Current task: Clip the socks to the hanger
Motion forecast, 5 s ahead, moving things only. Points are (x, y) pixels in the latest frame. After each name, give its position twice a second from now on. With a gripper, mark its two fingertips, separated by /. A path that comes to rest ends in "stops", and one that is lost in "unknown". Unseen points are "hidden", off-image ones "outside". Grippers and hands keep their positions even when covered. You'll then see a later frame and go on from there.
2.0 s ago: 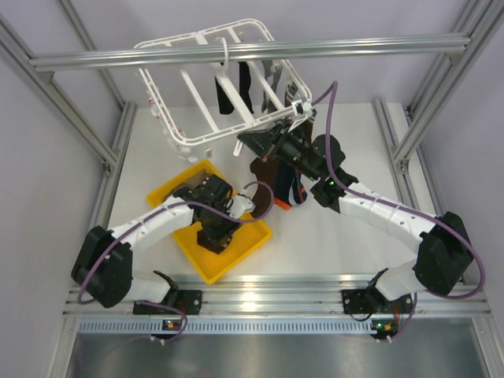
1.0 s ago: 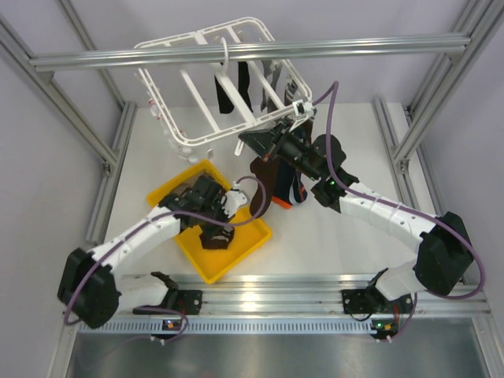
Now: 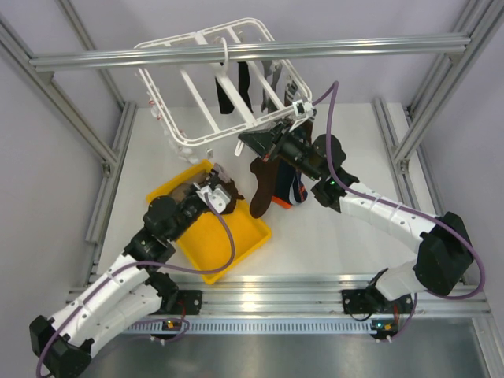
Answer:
dark brown sock with striped cuff: (227, 192) (236, 182) (239, 177) (239, 177) (240, 175) (242, 174) (244, 173) (243, 173) (236, 175) (232, 176) (229, 175)
robot's left gripper: (219, 175)/(219, 175) (233, 168)/(233, 168) (230, 160)/(230, 160) (231, 160)/(231, 160) (232, 158)/(232, 158) (234, 155)/(234, 155) (235, 153)/(235, 153) (233, 154)/(239, 159) (217, 160)/(229, 170) (206, 197)/(215, 211) (194, 182)/(211, 193)
robot's right gripper: (241, 134)/(242, 134) (241, 134)/(241, 134) (241, 134)/(241, 134) (240, 134)/(241, 134) (240, 135)/(241, 134) (240, 135)/(241, 134) (239, 135)/(242, 133) (238, 136)/(245, 132) (256, 130)/(264, 127) (271, 124)/(280, 122) (277, 129)/(285, 123)

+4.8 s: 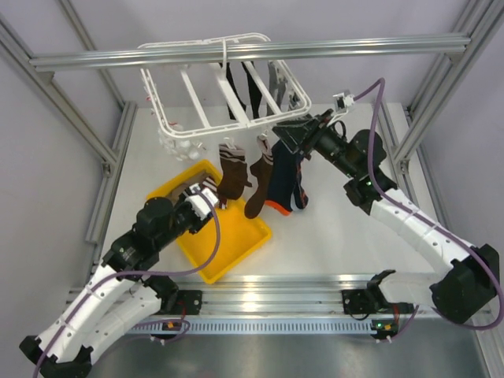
dark brown sock with striped cuff: (232, 174) (224, 176) (217, 174) (218, 174) (225, 174) (235, 176) (241, 180) stops
robot's left gripper: (202, 197)/(212, 208) (190, 162)/(210, 170) (178, 145)/(200, 148) (167, 141)/(190, 142) (189, 138)/(194, 140) (210, 152)/(214, 155) (218, 154)/(222, 158) (219, 154)/(222, 158) (220, 155)/(224, 159) (217, 156)/(226, 167) (215, 156)/(222, 162)
robot's right gripper: (274, 127)/(283, 122) (281, 135)/(288, 129) (277, 141)/(284, 134) (276, 143)/(282, 136) (271, 145)/(276, 138) (246, 151)/(249, 145) (228, 156)/(232, 151) (221, 156)/(224, 152) (222, 154)/(223, 153) stops

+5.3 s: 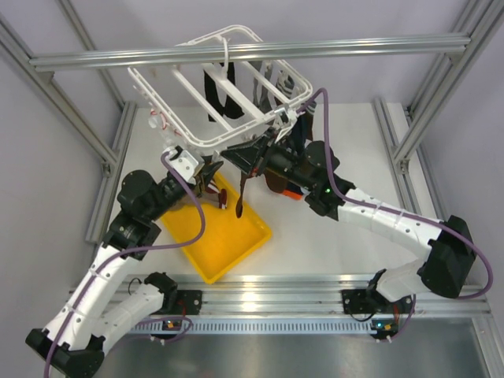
robot's left gripper: (218, 157)/(222, 160) (219, 157)/(222, 161) (219, 158)/(223, 161) (221, 158)/(224, 162) (220, 158)/(224, 162) (210, 166)/(223, 180) (214, 205)/(220, 217) (213, 214)/(216, 224) (215, 207)/(216, 209) (213, 207)/(214, 211) (204, 200)/(207, 214)
robot's right gripper: (221, 152)/(223, 150) (220, 159)/(228, 148) (217, 156)/(227, 146) (215, 155)/(224, 147) (219, 147)/(219, 146) (221, 146)/(221, 145) (227, 142)/(228, 142) stops

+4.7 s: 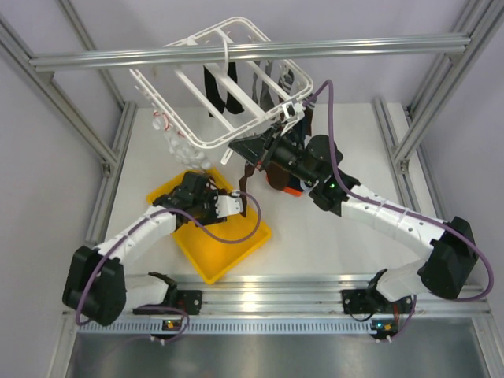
tan sock with maroon cuff: (193, 187) (194, 191) (200, 197) (200, 210) (205, 215) (208, 220) (209, 225) (210, 226) (211, 224) (210, 218) (216, 202)
robot's left gripper: (209, 204)/(211, 218) (201, 194)/(205, 206) (205, 204)/(205, 204) (203, 224)/(203, 224) (212, 204)/(212, 205) (204, 230)/(203, 245) (219, 224)/(219, 239) (222, 228)/(222, 241) (223, 235)/(223, 235) (216, 210)/(216, 210) (212, 181)/(212, 181)

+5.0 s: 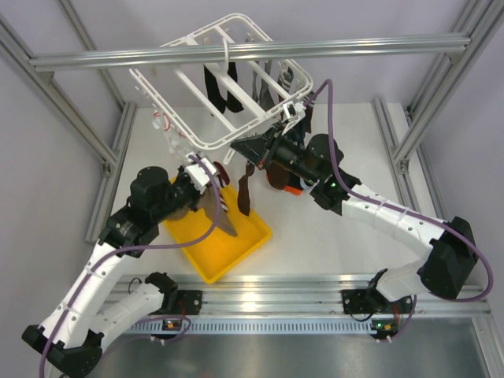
dark brown sock with striped cuff: (246, 180) (246, 180) (246, 180) (246, 180) (246, 177) (245, 169) (244, 163) (244, 162) (237, 166) stops
tan sock with maroon cuff: (217, 201) (217, 194) (217, 192) (218, 189) (222, 190) (234, 192) (233, 189) (225, 186) (220, 186) (213, 185) (214, 185)
robot's left gripper: (212, 181)/(212, 181) (213, 174)/(213, 174) (214, 171)/(214, 171) (215, 168)/(215, 168) (216, 166)/(216, 166) (223, 169)/(223, 169) (236, 171)/(244, 182) (170, 157)/(182, 160) (173, 157)/(190, 162) (172, 148)/(189, 152) (180, 144)/(186, 146)
robot's right gripper: (233, 142)/(234, 141) (233, 142)/(234, 142) (233, 142)/(234, 142) (233, 142)/(234, 142) (231, 142)/(236, 140) (235, 140)/(245, 136) (260, 123)/(269, 121) (262, 125)/(270, 121) (242, 148)/(249, 140) stops

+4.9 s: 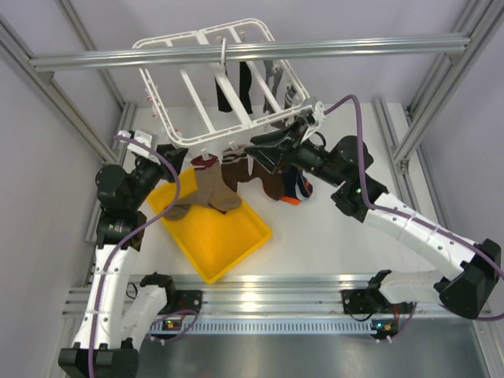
dark brown sock with striped cuff: (235, 168) (239, 168) (257, 165) (274, 154) (269, 171) (270, 161) (268, 170) (268, 168) stops
tan sock with maroon cuff: (213, 185) (218, 185) (237, 189) (256, 189) (256, 190) (252, 189) (253, 189) (254, 190) (251, 177) (255, 170) (261, 170)
robot's left gripper: (178, 143)/(186, 147) (185, 148)/(190, 151) (227, 162)/(230, 166) (226, 163)/(229, 166) (233, 169)/(236, 172) (226, 165)/(228, 168) (227, 166)/(230, 169) (224, 165)/(226, 168) (227, 168)/(236, 177) (206, 161)/(218, 168) (213, 156)/(230, 169)
robot's right gripper: (244, 148)/(250, 140) (248, 148)/(253, 141) (250, 149)/(254, 144) (250, 149)/(254, 144) (247, 160)/(251, 154) (242, 160)/(246, 156) (233, 159)/(238, 158) (232, 159)/(234, 159) (236, 156)/(236, 156) (241, 145)/(241, 145) (242, 145)/(242, 145)

